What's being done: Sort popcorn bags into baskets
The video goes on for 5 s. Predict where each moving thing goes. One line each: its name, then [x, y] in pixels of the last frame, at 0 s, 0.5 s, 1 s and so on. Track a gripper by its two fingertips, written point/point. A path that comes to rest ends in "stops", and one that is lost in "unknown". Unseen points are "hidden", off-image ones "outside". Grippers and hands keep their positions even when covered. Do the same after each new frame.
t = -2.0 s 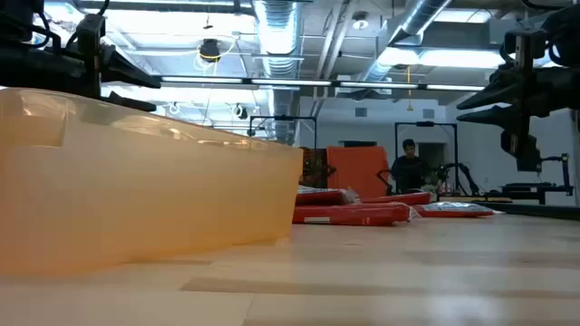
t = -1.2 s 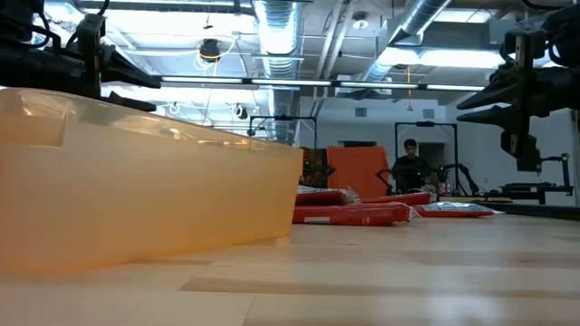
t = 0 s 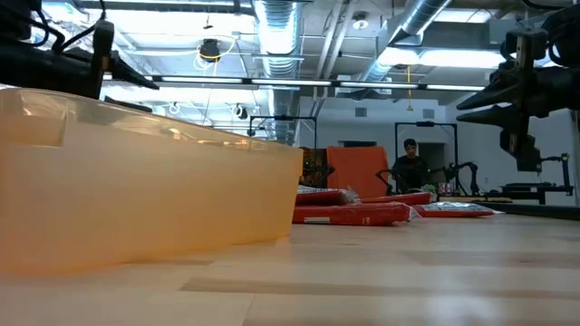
robot's left gripper: [152, 101]/[157, 81] [185, 26]/[186, 4] [237, 107]/[251, 95] [233, 184]/[253, 175] [243, 208]/[257, 201] [248, 197]/[248, 197] [254, 133]/[254, 133] [273, 140]/[278, 135] [293, 147]/[303, 144] [300, 180]/[306, 181] [287, 197]/[289, 198]
robot's right gripper: [461, 109]/[461, 121] [458, 110]/[458, 120] [455, 109]/[456, 121] [453, 115]/[455, 125] [453, 116]/[455, 126] [453, 116]/[455, 126] [445, 71]/[444, 82] [429, 129]/[435, 145] [418, 143]/[425, 159] stops

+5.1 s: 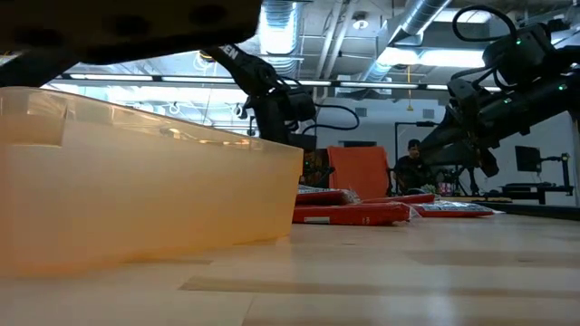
robot's left gripper: [286, 199]/[287, 199] [283, 184]/[283, 184] [296, 139]/[297, 139] [270, 115]/[281, 107] [241, 138]/[257, 123] [233, 175]/[253, 159] [210, 196]/[232, 182] [231, 207]/[251, 186] [236, 194]/[249, 178] [243, 185]/[243, 185] [240, 142]/[241, 142]
robot's right gripper: [418, 148]/[426, 163] [418, 146]/[423, 158] [413, 133]/[418, 148] [366, 130]/[378, 142] [335, 182]/[350, 191] [302, 191]/[316, 201] [290, 190]/[302, 199] [289, 191]/[300, 199] [289, 191]/[299, 200] [289, 184]/[297, 193] [300, 135]/[305, 144]

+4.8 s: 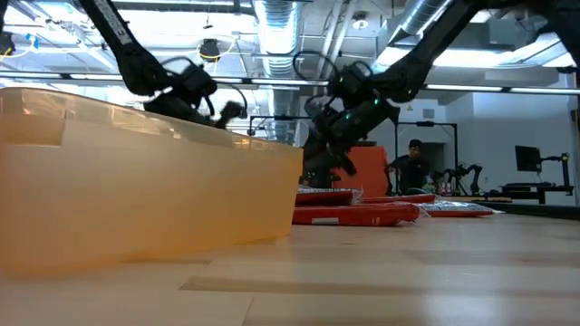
red popcorn bag: hidden [240, 105] [179, 4] [165, 48] [156, 74] hidden hidden hidden hidden hidden hidden
robot's left gripper: [245, 162]/[245, 161] [218, 94]/[218, 94] [131, 8]/[131, 8] [112, 37]/[110, 35] [151, 79]/[149, 78] [187, 106]/[159, 92] [171, 118]/[166, 113] [108, 182]/[108, 182] [91, 210]/[91, 210] [155, 192]/[155, 192] [226, 76]/[232, 66]
robot's right gripper: [293, 159]/[300, 168] [324, 92]/[328, 100] [345, 82]/[348, 90] [346, 84]/[349, 92] [351, 88]/[353, 96] [352, 89]/[355, 97] [353, 90]/[356, 98] [351, 84]/[353, 93] [351, 81]/[352, 90] [353, 83]/[354, 91] [389, 128]/[395, 135]

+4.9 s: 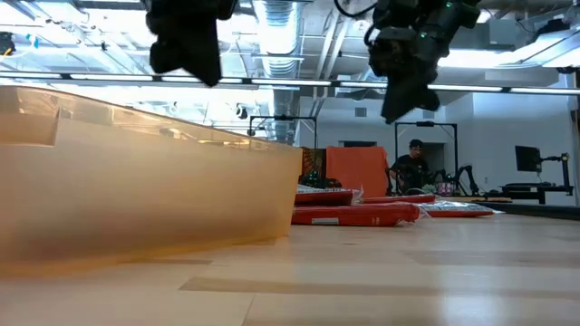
red popcorn bag: [315, 196] [315, 196] [315, 196] [315, 196] [318, 196] [323, 194] [326, 187] [286, 91] [176, 52] [128, 67] [79, 83]
robot's left gripper: [218, 81]/[220, 76] [227, 139]/[250, 127] [226, 194]/[254, 174] [219, 209]/[247, 185] [241, 214]/[266, 183] [258, 204]/[272, 183] [278, 172]/[278, 171] [259, 76]/[260, 76] [152, 27]/[152, 27] [86, 52]/[86, 52] [50, 95]/[53, 93]
robot's right gripper: [385, 117]/[390, 124] [394, 150]/[401, 157] [394, 150]/[401, 156] [384, 162]/[392, 167] [365, 196]/[373, 201] [362, 203]/[371, 208] [358, 163]/[366, 170] [381, 105]/[387, 113] stops

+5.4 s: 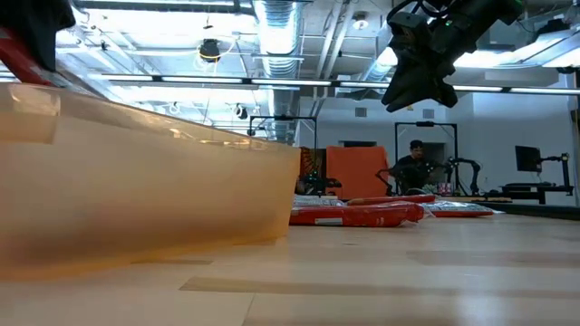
red popcorn bag: [41, 95] [75, 67] [100, 51] [92, 80] [84, 108] [77, 131] hidden hidden hidden hidden hidden
robot's left gripper: [43, 67]/[44, 66] [22, 20]/[22, 20] [83, 12]/[83, 12] [119, 29]/[117, 29] [81, 95]/[79, 94] [85, 105]/[66, 101] [150, 105]/[108, 105] [236, 99]/[241, 93] [232, 150]/[254, 136] [240, 183]/[264, 165] [246, 202]/[272, 185]
robot's right gripper: [385, 102]/[390, 110] [385, 103]/[390, 110] [385, 103]/[390, 110] [385, 103]/[390, 110] [386, 104]/[391, 111] [388, 105]/[393, 113] [391, 108]/[396, 115] [392, 112]/[397, 118] [403, 125]/[410, 130] [399, 134]/[407, 138] [388, 172]/[396, 175]

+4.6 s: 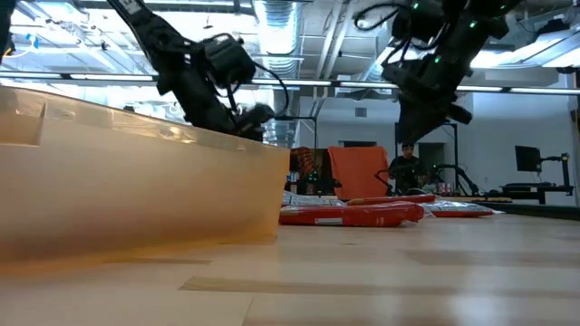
red popcorn bag: [304, 203] [304, 201] [305, 201] [273, 123] [240, 46] [180, 29] [128, 53] [119, 62] [120, 80] hidden hidden
robot's left gripper: [241, 193]/[266, 175] [249, 203]/[273, 187] [268, 207]/[280, 196] [278, 172]/[278, 172] [232, 59]/[232, 59] outside [126, 6]/[126, 6] [124, 48]/[124, 48] [123, 37]/[116, 33] [188, 53]/[153, 35] [217, 100]/[212, 81]
robot's right gripper: [398, 143]/[406, 146] [382, 180]/[390, 183] [355, 218]/[364, 220] [357, 170]/[364, 174] [380, 107]/[386, 113] [383, 123]/[389, 128] [382, 130]/[388, 135] [384, 131]/[389, 136] [385, 131]/[390, 136] [387, 133]/[392, 137] [396, 140]/[402, 144]

